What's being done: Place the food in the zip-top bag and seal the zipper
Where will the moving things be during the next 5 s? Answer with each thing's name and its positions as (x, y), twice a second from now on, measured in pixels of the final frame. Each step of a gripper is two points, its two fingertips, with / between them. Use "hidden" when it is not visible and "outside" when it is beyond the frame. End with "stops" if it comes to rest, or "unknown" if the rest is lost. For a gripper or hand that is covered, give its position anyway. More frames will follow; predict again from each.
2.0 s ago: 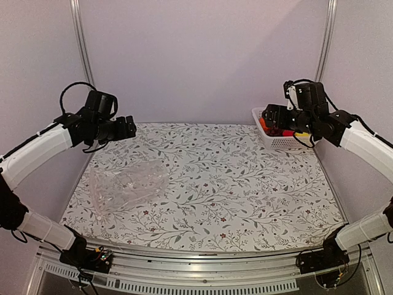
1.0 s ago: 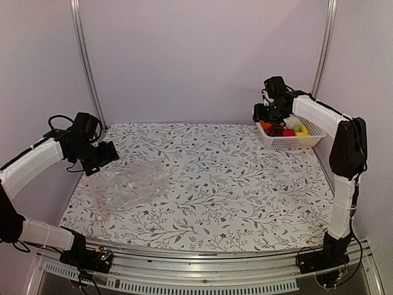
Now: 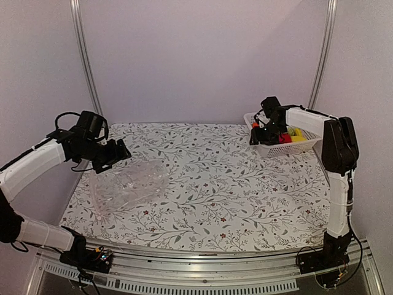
clear zip-top bag: (126, 186) (126, 186) (126, 186) (126, 186) (126, 186) (126, 186) (126, 186) (128, 186) (135, 184) (136, 166) (142, 143)
white plastic basket: (282, 136) (272, 156) (273, 157) (274, 157) (280, 154) (286, 167) stops
white cauliflower: (282, 128) (267, 146) (268, 147) (267, 147) (264, 147) (266, 160) stops
red bell pepper: (284, 139) (283, 162) (284, 163) (284, 162) (286, 155) (291, 170) stops
yellow oval squash: (298, 140) (294, 155) (293, 155) (292, 154) (286, 144) (289, 156) stops
yellow corn cob: (296, 132) (281, 146) (281, 147) (280, 146) (270, 140) (266, 153) stops
dark red grapes: (269, 138) (268, 165) (270, 167) (270, 166) (278, 164) (284, 181) stops
small orange pumpkin: (257, 128) (249, 156) (251, 160) (253, 160) (265, 166) (271, 186) stops
robot's left gripper: (113, 166)/(131, 156) (117, 166)/(135, 156) (118, 161)/(136, 151) (112, 160)/(130, 150) (112, 162)/(130, 153) (106, 171)/(126, 160) (90, 179)/(109, 165) (87, 183)/(103, 170) (98, 178)/(104, 173) (108, 150)/(108, 150) (135, 109)/(135, 109)
robot's right gripper: (250, 144)/(259, 145) (255, 171)/(271, 173) (238, 133)/(255, 140) (242, 139)/(250, 144) (248, 153)/(252, 154) (249, 170)/(257, 171) (228, 143)/(244, 141) (228, 146)/(242, 144) stops

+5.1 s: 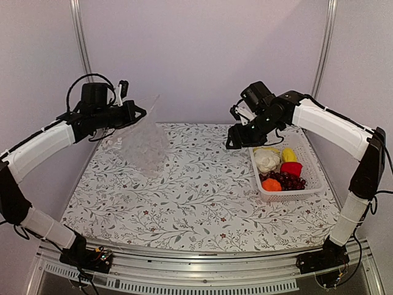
clear zip-top bag: (142, 140) (186, 165) (193, 173) (191, 170) (191, 167) (192, 161) (189, 148) (191, 146) (200, 139) (203, 135) (178, 128)
robot's left gripper: (146, 113)/(146, 113) (204, 139)/(211, 141) (204, 158)/(213, 167) (208, 180)/(216, 192) (205, 183)/(208, 188) (200, 155)/(200, 155) (199, 136)/(199, 136) (201, 134)/(201, 134) (194, 120)/(194, 120) (191, 118)/(191, 118) (160, 110)/(160, 110)
robot's right gripper: (227, 147)/(242, 146) (231, 150)/(246, 148) (253, 148)/(268, 149) (255, 149)/(269, 151) (253, 147)/(267, 149) (251, 140)/(265, 143) (226, 128)/(239, 132) (212, 133)/(223, 137) (228, 119)/(230, 120) (228, 127)/(237, 128) (246, 111)/(257, 117)

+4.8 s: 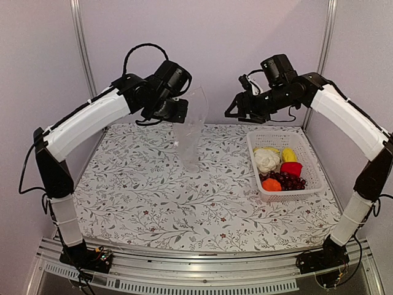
clear zip-top bag: (190, 128) (153, 127) (172, 141) (174, 141) (176, 141) (181, 142) (190, 140) (191, 139) (191, 144) (191, 144) (197, 145)
white cauliflower: (266, 160) (266, 160) (266, 160) (266, 160) (268, 159) (262, 128) (235, 122) (225, 131) (225, 135) (224, 136) (224, 142)
robot's left gripper: (176, 114)/(176, 114) (156, 118)/(156, 118) (173, 130)/(173, 130) (174, 130)/(174, 130) (176, 130)/(176, 130) (185, 130)/(185, 130) (195, 131)/(195, 131) (207, 121)/(207, 121) (214, 132)/(214, 132) (218, 129)/(218, 129) (219, 129)/(219, 129)
robot's right gripper: (227, 115)/(239, 119) (274, 135)/(284, 140) (273, 147)/(286, 152) (268, 151)/(281, 160) (266, 158)/(273, 164) (275, 125)/(281, 129) (232, 111)/(238, 117) (226, 127)/(232, 132) (225, 132)/(232, 136) (221, 133)/(230, 138) (220, 130)/(234, 141)

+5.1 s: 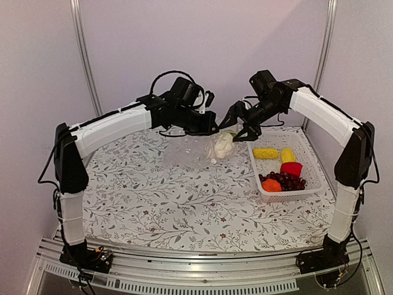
clear zip-top bag: (200, 146) (205, 151) (205, 148) (205, 143) (205, 138) (204, 141) (204, 140) (206, 141) stops
white cauliflower: (223, 144) (204, 160) (196, 159) (199, 158) (201, 156) (198, 163) stops
robot's left gripper: (219, 131)/(219, 131) (218, 132)/(218, 132) (217, 132)/(217, 132) (205, 132)/(210, 132) (192, 119)/(192, 119) (192, 120)/(192, 120) (193, 118)/(193, 118) (197, 120)/(197, 120) (198, 120)/(198, 120) stops
robot's right gripper: (220, 128)/(234, 140) (228, 131)/(240, 138) (233, 151)/(247, 156) (231, 146)/(231, 146) (226, 124)/(226, 124) (222, 121)/(225, 122) (234, 117)/(241, 122) (267, 145)/(279, 149) (287, 155)/(302, 157) (287, 160)/(303, 163) (277, 171)/(293, 176)

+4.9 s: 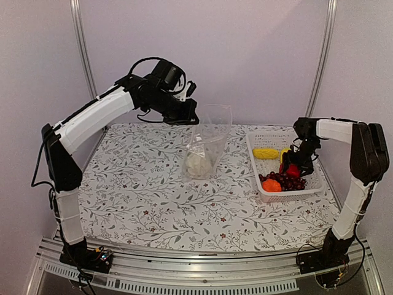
red bell pepper: (290, 170) (277, 164) (274, 163) (274, 163) (271, 164) (267, 154) (263, 125) (239, 100) (220, 103) (209, 153) (206, 162)
robot's right gripper: (282, 172)/(299, 176) (262, 160)/(278, 167) (269, 150)/(284, 154) (271, 156)/(291, 156) (264, 164)/(281, 162) (265, 165)/(280, 163) (262, 129)/(277, 130) (238, 93)/(249, 100) (221, 99)/(232, 106) (213, 107)/(231, 114) (224, 115)/(239, 120)

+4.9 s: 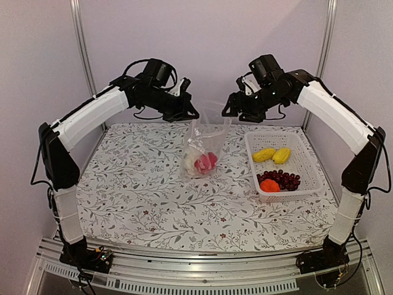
clear zip-top bag: (206, 140) (205, 143) (202, 141) (197, 152) (202, 144) (211, 145) stops
white cauliflower: (196, 162) (196, 163) (194, 161) (184, 178) (189, 172) (199, 167) (204, 166) stops
red bell pepper: (206, 162) (206, 163) (204, 163) (198, 176) (204, 168) (214, 167) (218, 168) stops
yellow oval squash: (281, 155) (281, 155) (281, 155) (281, 155) (281, 155) (281, 155) (281, 155) (281, 156) (282, 157) (281, 133) (248, 103)
robot's left gripper: (198, 117)/(198, 117) (197, 123)/(200, 122) (195, 138)/(195, 138) (190, 132)/(190, 132) (199, 124)/(199, 124) (202, 135)/(202, 135) stops
robot's right gripper: (223, 115)/(239, 119) (227, 124)/(227, 124) (225, 125)/(225, 125) (221, 112)/(224, 114) (238, 104)/(251, 111) (273, 133)/(285, 141) (274, 146)/(286, 153) (276, 152)/(287, 160) (279, 156)/(288, 162) (278, 137)/(287, 143) (239, 105)/(249, 109)

